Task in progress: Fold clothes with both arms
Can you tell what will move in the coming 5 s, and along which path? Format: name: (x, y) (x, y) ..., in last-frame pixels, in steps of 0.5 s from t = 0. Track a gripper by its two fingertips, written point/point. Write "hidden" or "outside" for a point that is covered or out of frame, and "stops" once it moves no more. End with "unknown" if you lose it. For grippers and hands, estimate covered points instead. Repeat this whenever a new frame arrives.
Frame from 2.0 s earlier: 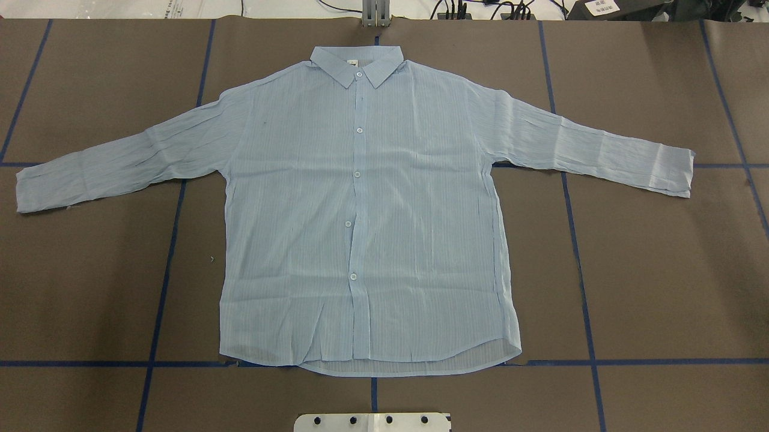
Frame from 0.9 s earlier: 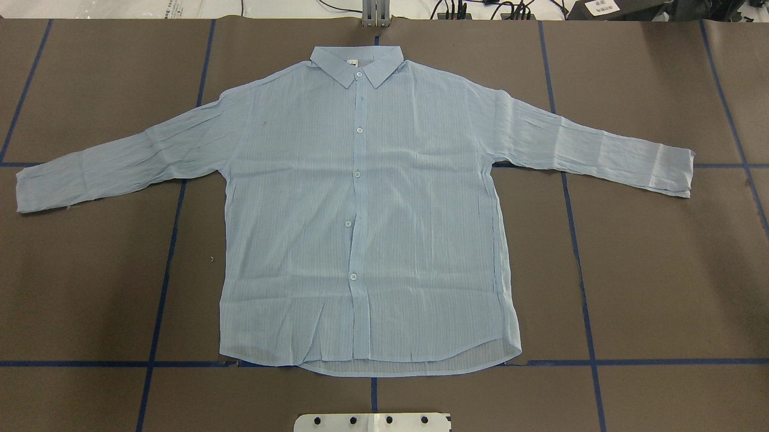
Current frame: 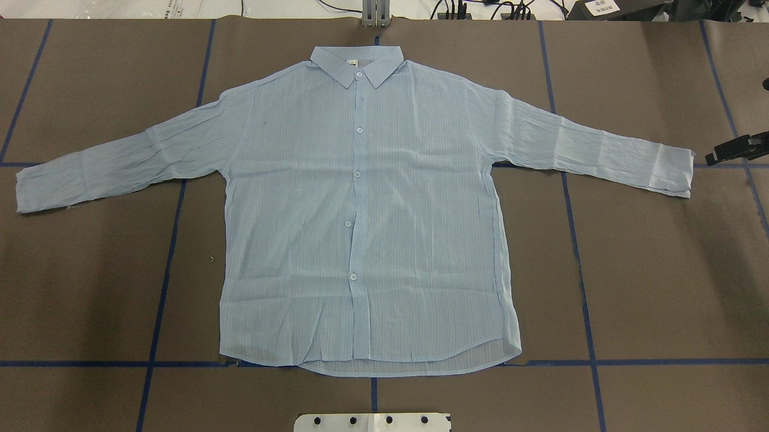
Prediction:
robot's right gripper: (709, 160)/(746, 155) (678, 178)/(713, 171) (672, 184)/(702, 177) (676, 180)/(682, 178) (676, 175)/(676, 175) (676, 176)/(680, 175) (667, 178)/(694, 172) (671, 183)/(697, 178) (679, 183)/(685, 182) (675, 168)/(676, 168) (622, 115)/(623, 115)

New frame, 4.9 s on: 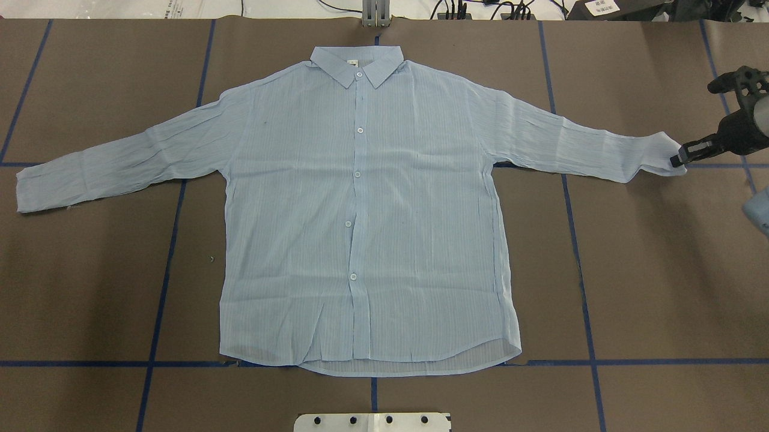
light blue button-up shirt: (358, 206) (344, 207) (335, 209) stops
robot's left gripper: outside outside outside outside outside outside outside outside outside/(14, 183) outside/(30, 197) outside/(27, 201)
robot's right gripper: (648, 133)/(649, 133) (511, 78)/(512, 78) (395, 78)/(397, 78) (348, 107)/(349, 107) (314, 126)/(317, 126) (264, 130)/(299, 123) (275, 131)/(323, 124) (365, 132)/(413, 127) (418, 138)/(466, 131) stops

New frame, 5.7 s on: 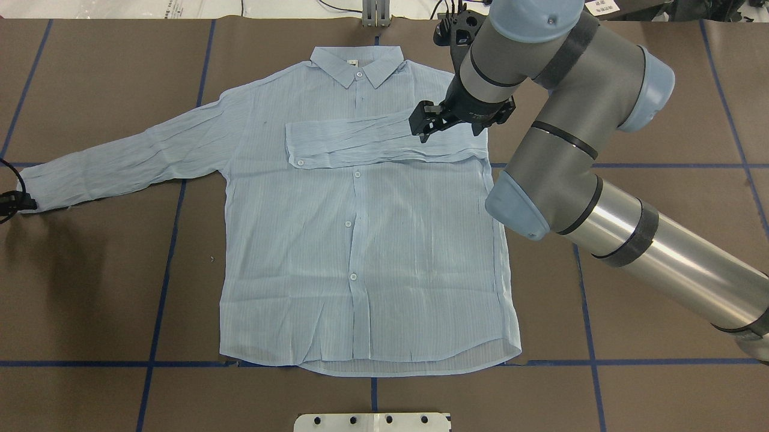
light blue button-up shirt: (334, 209) (334, 209) (333, 210) (337, 210) (349, 211) (358, 213) (360, 215) stops
robot's left gripper: (5, 212)/(31, 206) (10, 213)/(32, 208) (26, 206)/(27, 206) (50, 175)/(51, 175) (145, 95)/(147, 94) (265, 42)/(266, 41) (332, 80)/(333, 79) (392, 135)/(393, 134) (425, 172)/(445, 156) (405, 165)/(441, 137) (317, 189)/(360, 168)
robot's right gripper: (423, 138)/(471, 131) (426, 139)/(474, 133) (426, 138)/(475, 132) (447, 149)/(495, 142) (478, 162)/(525, 156) (507, 176)/(555, 170) (511, 180)/(559, 173) (511, 180)/(559, 174) (515, 181)/(563, 175) (532, 191)/(580, 185) (511, 214)/(558, 211)

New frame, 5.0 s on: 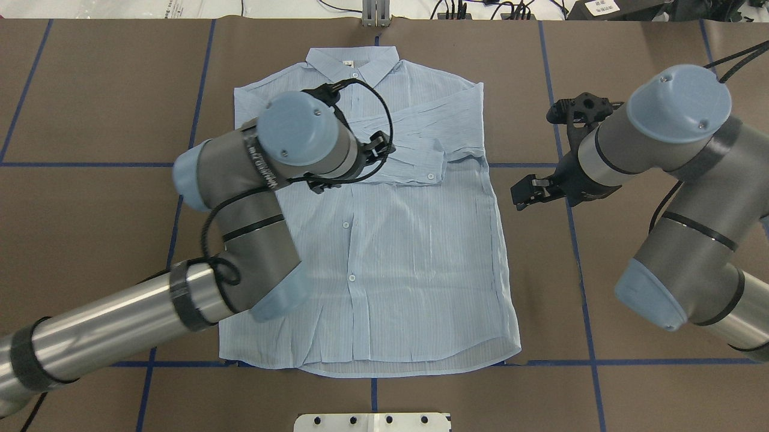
robot's left gripper: (315, 190)/(358, 170) (255, 216)/(305, 200) (249, 222)/(300, 207) (252, 226)/(303, 210) (254, 228)/(305, 212) (254, 228)/(305, 212) (254, 228)/(305, 213) (247, 235)/(298, 220) (239, 314)/(288, 298) (217, 353)/(265, 338) (208, 351)/(252, 337)
robot's right gripper: (510, 215)/(558, 212) (481, 267)/(527, 262) (476, 307)/(521, 302) (490, 317)/(532, 313) (500, 325)/(532, 321) (501, 334)/(527, 332) (509, 335)/(521, 334) (513, 333)/(513, 333) (507, 332)/(507, 332) stops

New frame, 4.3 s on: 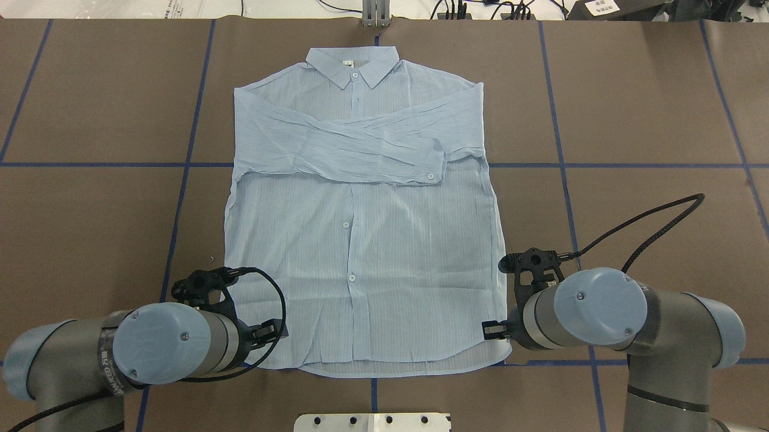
light blue button-up shirt: (363, 217) (363, 217) (363, 217) (363, 217) (363, 217) (363, 217) (363, 217) (363, 217) (363, 215) (363, 207) (362, 201)
robot's left gripper: (228, 351)/(276, 334) (208, 351)/(254, 337) (211, 351)/(251, 339) (217, 350)/(253, 340) (215, 350)/(251, 340) (214, 350)/(247, 341) (228, 348)/(238, 345) (234, 345)/(234, 345) (225, 337)/(225, 337) (215, 313)/(215, 313) (212, 295)/(212, 295)
robot's right gripper: (504, 332)/(504, 332) (503, 332)/(503, 332) (503, 332)/(503, 332) (504, 329)/(504, 329) (504, 328)/(504, 328) (504, 328)/(504, 328) (505, 328)/(505, 328) (506, 322)/(506, 322) (510, 304)/(510, 304) (516, 287)/(516, 287) (513, 274)/(513, 274)

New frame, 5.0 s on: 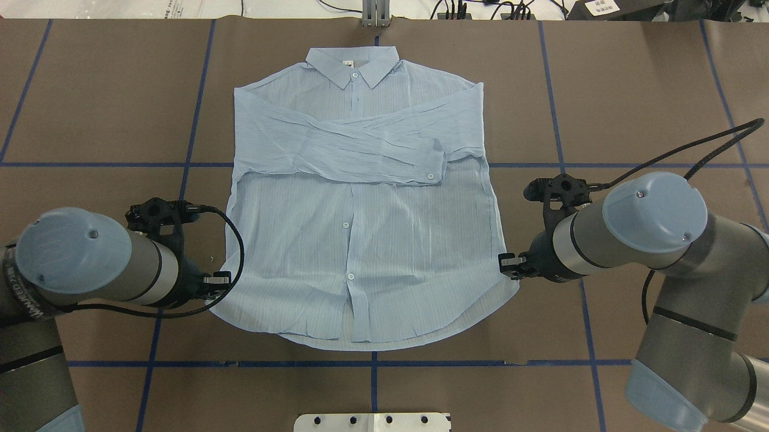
light blue button-up shirt: (362, 200) (362, 196) (361, 192) (360, 186) (359, 173) (358, 162) (357, 153) (357, 143) (358, 138) stops
robot's left gripper: (212, 294)/(212, 294) (209, 293)/(209, 293) (209, 298)/(209, 298) (211, 294)/(211, 294) (211, 274)/(211, 274) (209, 219)/(210, 219) (212, 164)/(212, 164) (217, 134)/(217, 134) (228, 107)/(228, 107) stops
robot's right gripper: (513, 274)/(513, 274) (519, 267)/(519, 267) (524, 259)/(524, 259) (527, 251)/(527, 251) (511, 225)/(511, 225) (491, 175)/(491, 175) (493, 128)/(493, 128) (486, 95)/(486, 95) (487, 82)/(487, 82) (491, 88)/(491, 88) (487, 87)/(490, 88)

